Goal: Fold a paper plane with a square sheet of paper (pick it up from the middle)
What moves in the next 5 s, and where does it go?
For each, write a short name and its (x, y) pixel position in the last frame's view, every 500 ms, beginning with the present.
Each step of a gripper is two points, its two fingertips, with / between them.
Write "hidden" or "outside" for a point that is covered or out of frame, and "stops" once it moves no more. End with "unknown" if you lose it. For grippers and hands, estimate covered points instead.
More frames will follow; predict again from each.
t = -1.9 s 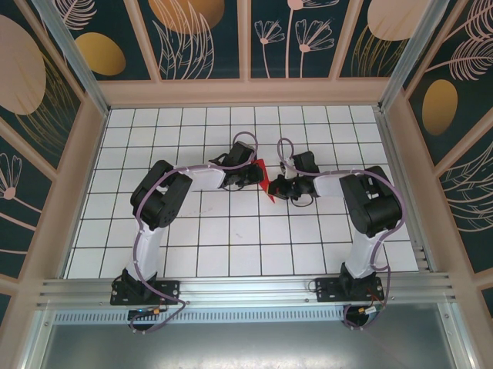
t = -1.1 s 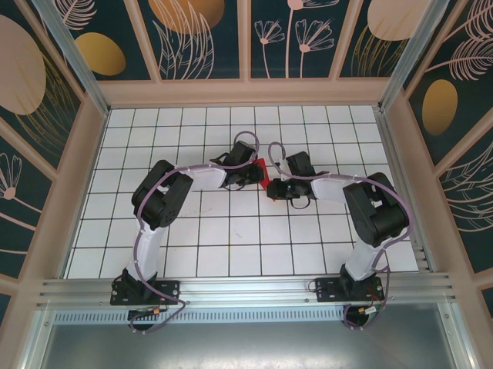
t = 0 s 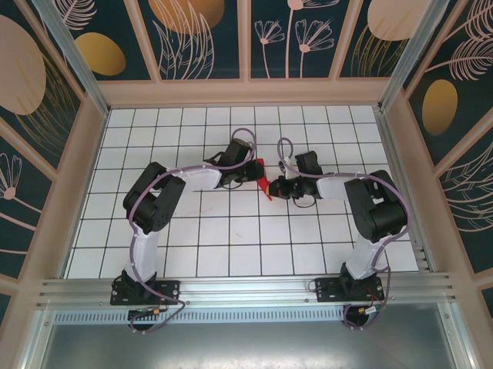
robot's left gripper: (257, 173)/(262, 172) (258, 179)/(262, 178) (256, 182)/(260, 181) (259, 179)/(263, 178) (265, 179)/(268, 178) stops
robot's right gripper: (267, 192)/(268, 192) (267, 196)/(268, 196) (270, 195)/(270, 195) (272, 194)/(272, 194) (272, 193)/(272, 193) (272, 193)/(272, 193) (272, 193)/(274, 194) (274, 196)/(275, 196) (278, 185)/(280, 186) (271, 192)/(273, 192) (275, 195)/(276, 196)

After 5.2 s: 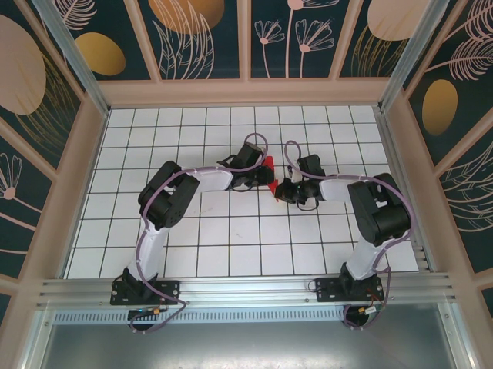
red folded paper: (270, 173) (270, 173) (269, 172) (269, 169) (269, 168) (268, 168) (269, 169) (262, 170) (260, 175) (262, 178) (264, 178)
robot's left gripper: (267, 178)/(271, 178) (267, 178)/(271, 178) (267, 177)/(273, 176) (265, 167)/(271, 165) (264, 165)/(269, 164) (264, 165)/(268, 164) (263, 164)/(267, 163) (254, 159)/(259, 158) (253, 170)/(259, 169) (253, 174)/(258, 173) (255, 175)/(259, 174)
robot's right gripper: (275, 196)/(276, 196) (281, 202)/(283, 203) (279, 189)/(283, 191) (278, 184)/(283, 186) (271, 179)/(276, 180) (267, 179)/(273, 179) (269, 182)/(271, 182) (266, 179)/(267, 179) (264, 186)/(264, 186) (265, 190)/(265, 191) (266, 192)/(266, 192)

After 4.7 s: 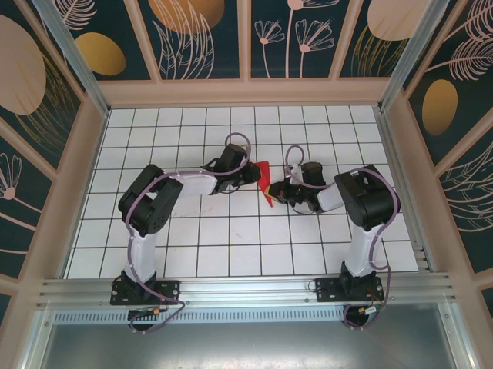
robot's left gripper: (254, 174)/(258, 173) (256, 174)/(260, 173) (257, 174)/(261, 174) (256, 174)/(260, 173) (258, 167)/(263, 166) (261, 167)/(265, 166) (261, 172)/(264, 171) stops
robot's right gripper: (266, 192)/(266, 192) (265, 189)/(267, 190) (263, 184)/(267, 186) (263, 185)/(267, 186) (270, 185)/(270, 185) (271, 184)/(271, 185) (271, 184)/(271, 185) (275, 180)/(278, 182) (268, 186)/(269, 187) (272, 191)/(273, 192) (275, 204)/(277, 204)

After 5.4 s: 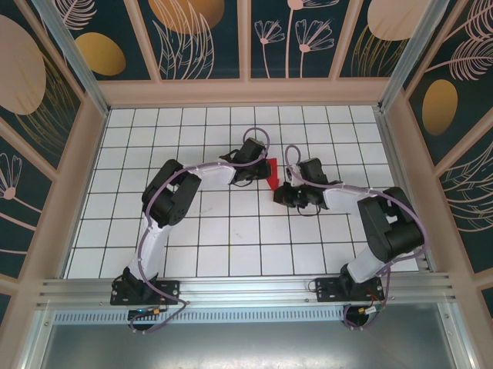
robot's left gripper: (264, 172)/(267, 171) (263, 172)/(267, 171) (263, 171)/(267, 171) (263, 171)/(267, 171) (263, 172)/(267, 171) (263, 171)/(268, 171) (251, 163)/(257, 163) (234, 151)/(246, 151) (220, 150)/(242, 147) (233, 160)/(250, 156) (254, 176)/(262, 172)
robot's right gripper: (273, 198)/(275, 199) (273, 187)/(276, 188) (272, 182)/(275, 183) (274, 196)/(276, 196) (275, 189)/(277, 190) (273, 191)/(275, 192) (274, 191)/(276, 192) (274, 180)/(281, 183) (289, 166)/(299, 170) (272, 177)/(286, 178) (270, 179)/(285, 180)

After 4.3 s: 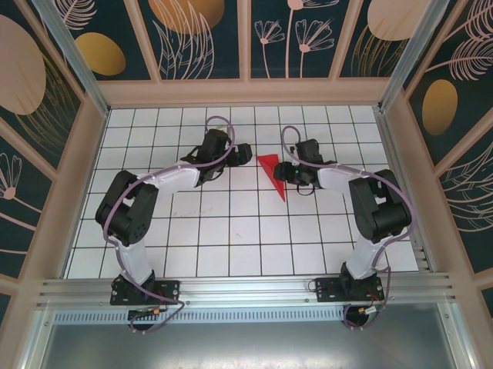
robot's left gripper: (225, 154)/(247, 151) (247, 169)/(259, 164) (254, 176)/(261, 173) (254, 176)/(256, 175) (254, 177)/(254, 176) (253, 178)/(254, 178) (253, 178)/(254, 177) (253, 178)/(254, 177) (253, 178)/(254, 177) (248, 175)/(254, 173) (225, 177)/(234, 174)
robot's right gripper: (277, 174)/(289, 176) (270, 179)/(286, 180) (269, 180)/(284, 181) (271, 170)/(285, 171) (266, 171)/(274, 172) (265, 174)/(275, 176) (266, 175)/(278, 176) (264, 184)/(275, 185) (264, 187)/(276, 187) (268, 185)/(273, 185) (265, 185)/(269, 184)

